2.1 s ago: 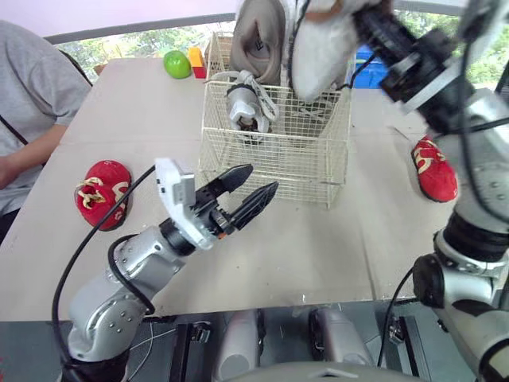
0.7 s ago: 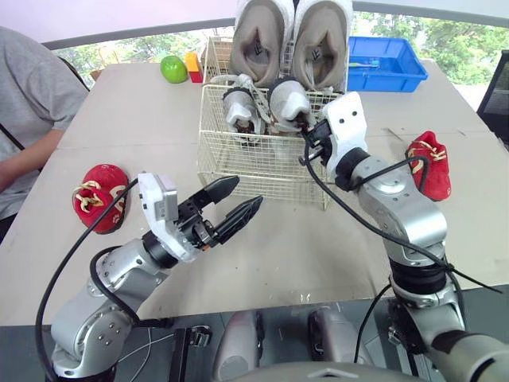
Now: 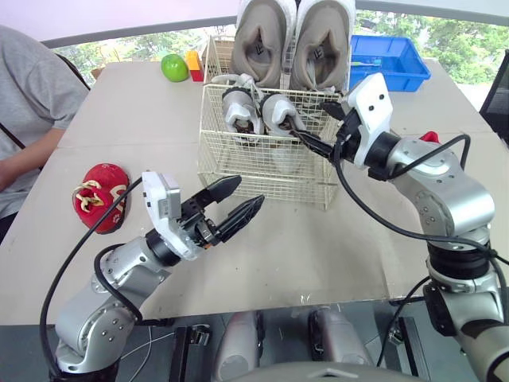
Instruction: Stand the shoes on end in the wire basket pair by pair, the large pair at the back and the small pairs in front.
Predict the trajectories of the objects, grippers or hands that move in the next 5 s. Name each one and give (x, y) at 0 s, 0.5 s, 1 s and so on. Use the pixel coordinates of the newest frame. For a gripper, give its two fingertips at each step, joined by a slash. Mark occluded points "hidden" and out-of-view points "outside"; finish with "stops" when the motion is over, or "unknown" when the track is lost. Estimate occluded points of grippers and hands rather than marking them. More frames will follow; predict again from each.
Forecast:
small white shoe with dark lace: (282, 129) (282, 129) (284, 127) (293, 127) (302, 127) (304, 128) stops
left gripper: (242, 177)/(265, 196) (243, 181)/(266, 199) (239, 183)/(263, 200) (242, 185)/(265, 200) (244, 186)/(267, 201) (223, 187)/(247, 197) (186, 187)/(212, 189) (155, 191)/(185, 189) (165, 181)/(194, 180) (167, 178)/(196, 177) (105, 205)/(141, 199)
right gripper: (293, 131)/(320, 104) (285, 118)/(309, 95) (284, 123)/(295, 110) (290, 122)/(299, 112) (295, 122)/(303, 114) (308, 140)/(320, 117) (326, 169)/(347, 120) (297, 121)/(316, 95) (301, 115)/(307, 105) (289, 134)/(311, 103) (273, 195)/(285, 145)

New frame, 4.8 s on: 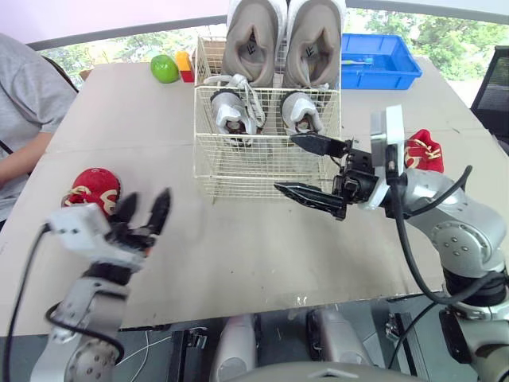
small red shoe with yellow laces: (94, 202) (100, 198) (65, 173) (165, 133) (288, 111) (297, 127) (299, 128) (290, 121) (269, 114) (240, 106) (231, 123)
left gripper: (136, 193)/(169, 189) (57, 224)/(99, 216) (60, 197)/(79, 193) (143, 155)/(155, 161) (237, 121)/(242, 138) (250, 120)/(246, 140) (227, 100)/(238, 124) (241, 107)/(256, 119) (258, 124)/(265, 124) (221, 115)/(227, 118) (205, 130)/(212, 136)
right gripper: (274, 185)/(289, 138) (272, 210)/(279, 157) (277, 217)/(282, 160) (280, 158)/(286, 95) (286, 109)/(292, 56) (291, 119)/(296, 95) (298, 111)/(303, 99) (295, 105)/(301, 96) (296, 119)/(305, 106) (313, 159)/(327, 130) (325, 184)/(343, 146)

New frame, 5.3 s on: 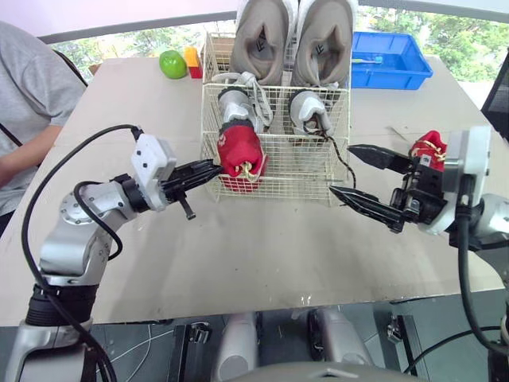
small red shoe with yellow laces: (242, 155) (230, 148) (225, 148) stops
small red shoe with yellow laces: (433, 167) (433, 167) (433, 167) (433, 167) (433, 167) (375, 95) (318, 117) (306, 142) (290, 162) (291, 164) (301, 163)
left gripper: (214, 161)/(223, 168) (195, 150)/(220, 175) (258, 186)/(272, 218) (274, 208)/(291, 250) (281, 214)/(298, 259) (269, 193)/(288, 229) (233, 188)/(249, 216) (231, 190)/(249, 218) (235, 191)/(254, 219) (236, 196)/(255, 224) (237, 201)/(258, 230)
right gripper: (329, 187)/(347, 148) (339, 181)/(359, 149) (421, 162)/(449, 142) (432, 168)/(457, 160) (438, 167)/(449, 161) (385, 110)/(395, 102) (328, 135)/(341, 126) (316, 163)/(330, 154) (309, 187)/(333, 166) (312, 184)/(335, 159) (315, 172)/(328, 156)

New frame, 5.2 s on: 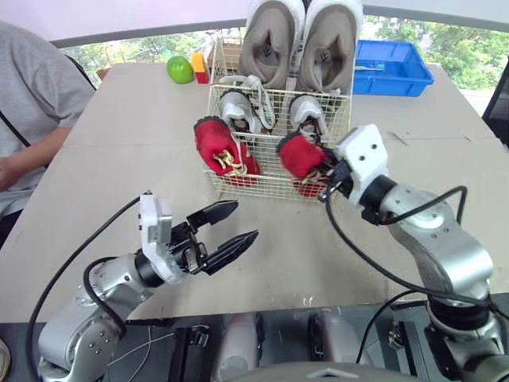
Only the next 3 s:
small red shoe with yellow laces: (305, 163) (321, 158) (319, 154) stops
left gripper: (238, 203)/(258, 232) (244, 200)/(262, 227) (243, 202)/(262, 229) (244, 202)/(264, 229) (246, 202)/(267, 228) (246, 202)/(269, 227) (243, 201)/(265, 224)
right gripper: (316, 168)/(325, 155) (333, 169)/(343, 157) (331, 165)/(341, 154) (330, 164)/(342, 153) (331, 166)/(345, 152) (335, 170)/(352, 153) (350, 180)/(368, 162)

